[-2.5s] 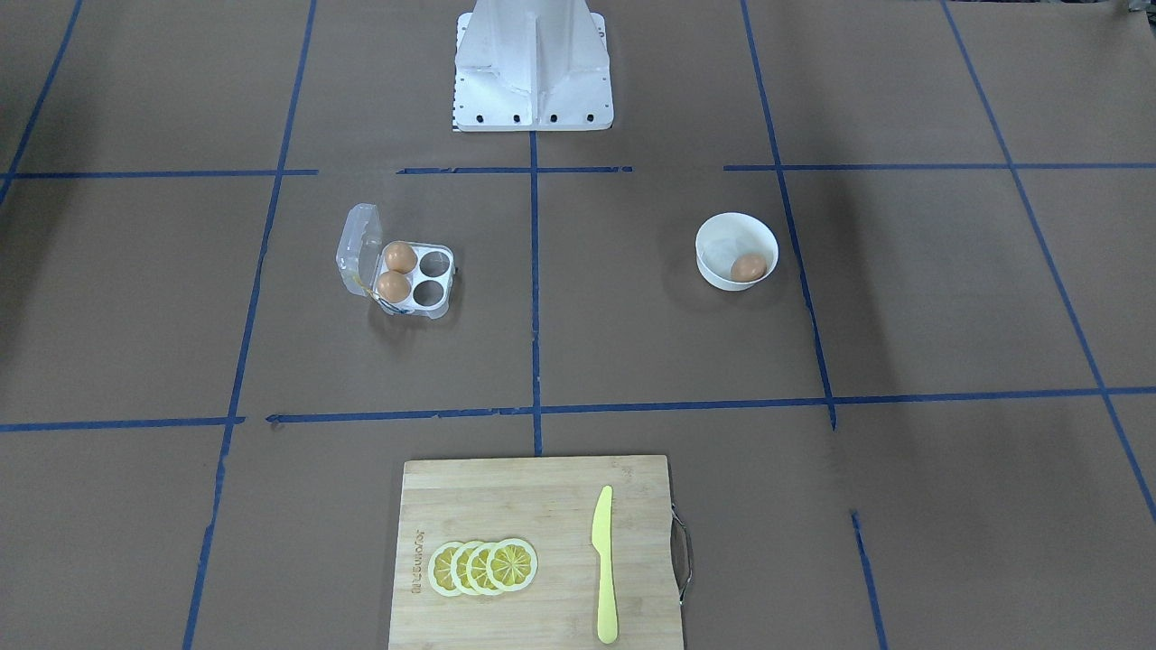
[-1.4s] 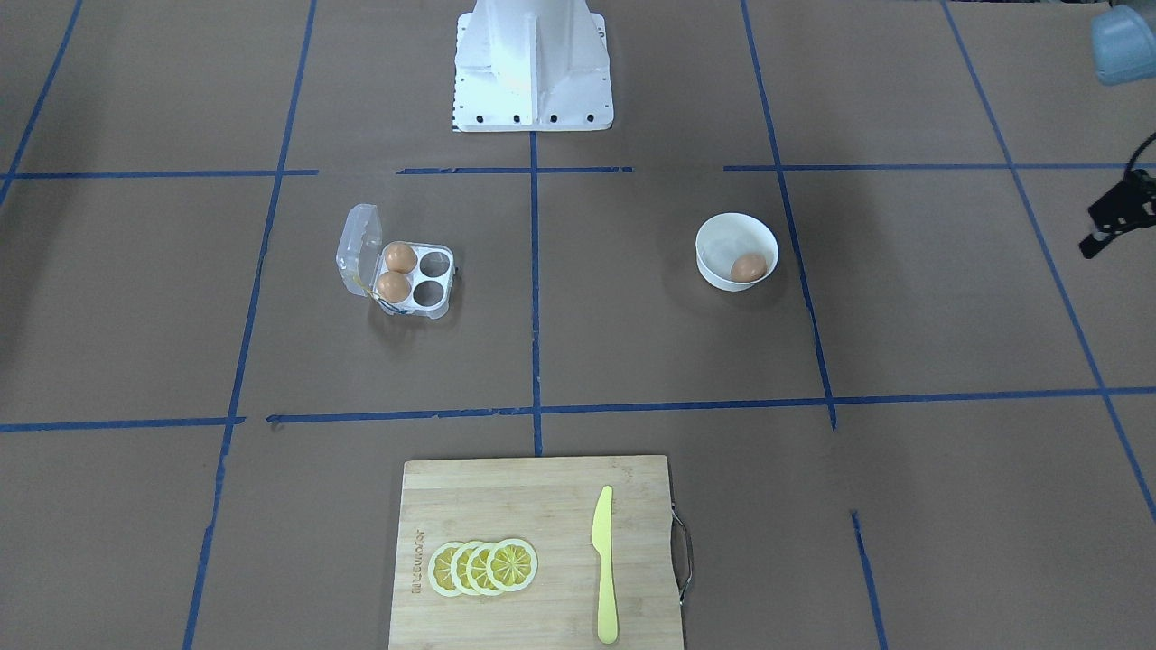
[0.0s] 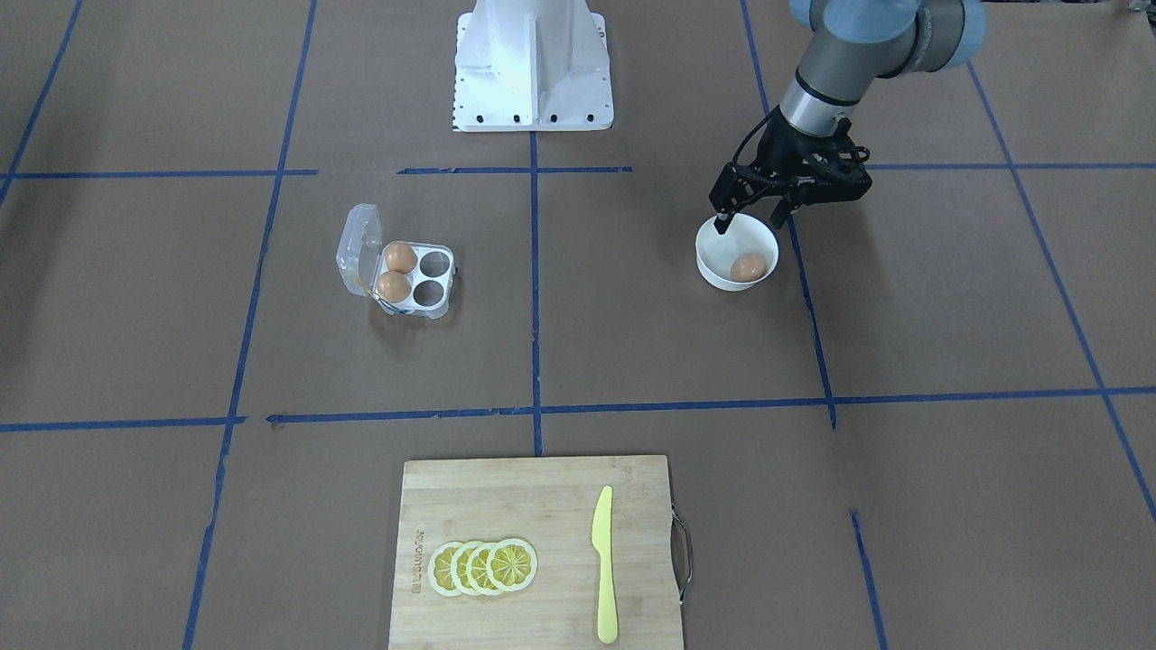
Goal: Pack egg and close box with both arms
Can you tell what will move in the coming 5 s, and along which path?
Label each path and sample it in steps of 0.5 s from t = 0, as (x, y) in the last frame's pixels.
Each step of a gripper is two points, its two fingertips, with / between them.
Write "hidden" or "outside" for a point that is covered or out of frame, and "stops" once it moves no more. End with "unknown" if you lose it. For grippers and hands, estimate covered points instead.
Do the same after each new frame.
brown egg: (748, 267) (748, 267) (748, 267) (748, 267) (748, 267) (750, 267) (752, 267) (746, 263) (713, 245) (680, 227) (572, 235)
robot's left gripper: (773, 228)/(721, 233) (769, 240)/(721, 246) (764, 246)/(717, 253) (761, 248)/(715, 257) (764, 256)/(717, 266) (767, 262)/(721, 273) (767, 266)/(725, 277) (766, 270)/(729, 279) (765, 255)/(727, 264) (733, 224)/(691, 231) (586, 245)/(543, 240)

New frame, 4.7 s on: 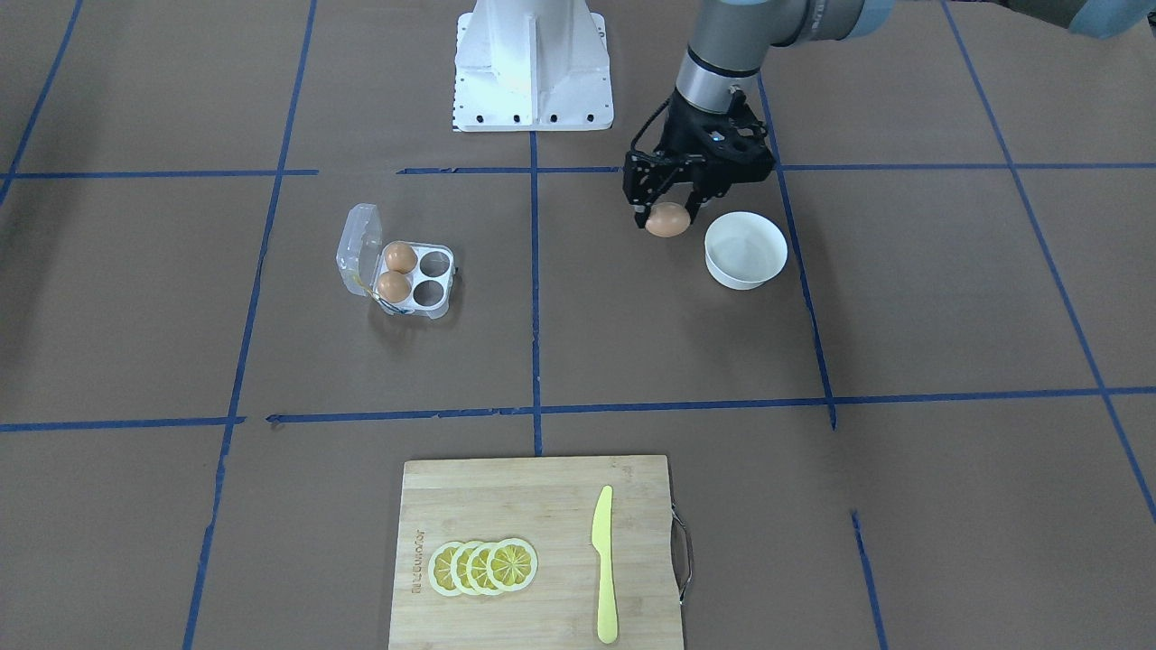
brown egg: (668, 220) (523, 242) (451, 253) (430, 256) stops
robot's left gripper: (688, 224)/(645, 227) (533, 257)/(491, 249) (449, 258)/(408, 247) (440, 262)/(400, 252) (454, 266)/(395, 250) (508, 271)/(444, 261) (627, 268)/(556, 261) (771, 298)/(693, 295) (848, 313)/(768, 310) (901, 319)/(820, 315) (989, 327)/(906, 320)
robot's right gripper: outside outside outside outside outside outside (65, 305)/(30, 308) (188, 266)/(188, 266) (302, 247)/(302, 247) (437, 237)/(437, 237) (501, 227)/(482, 232)

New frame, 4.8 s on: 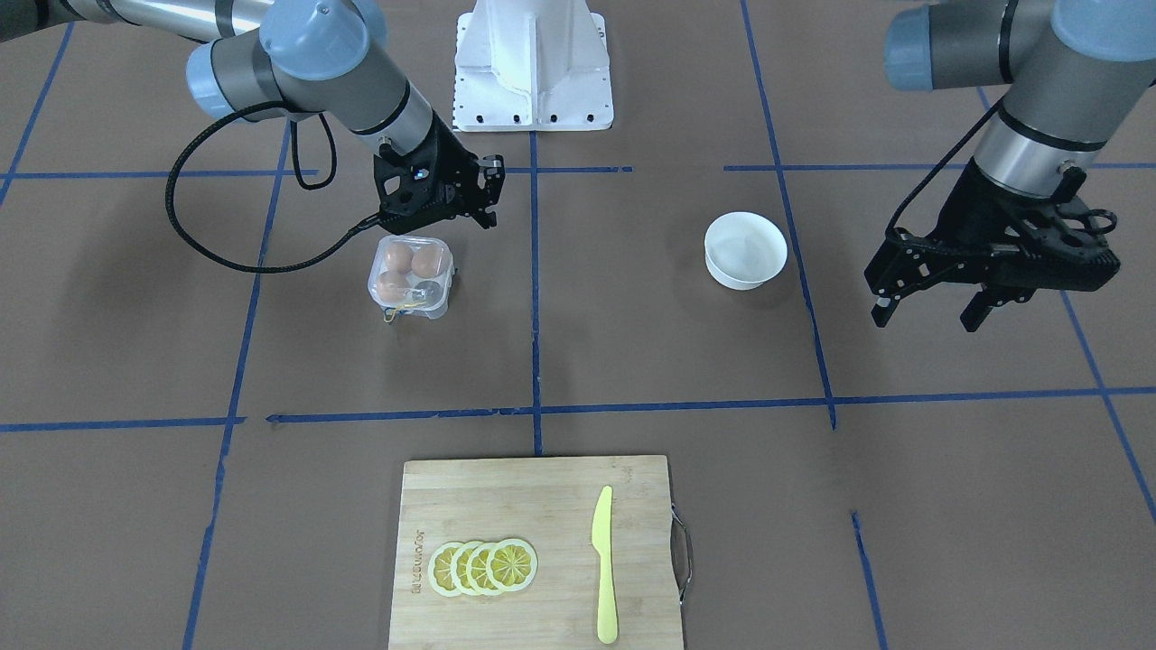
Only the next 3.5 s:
robot's left gripper: (961, 328)/(878, 322) (1053, 324)/(968, 314) outside/(1120, 316) outside outside outside outside outside
robot's right gripper: (490, 226)/(487, 227) (457, 257)/(405, 265) (245, 296)/(164, 309) outside outside outside outside outside

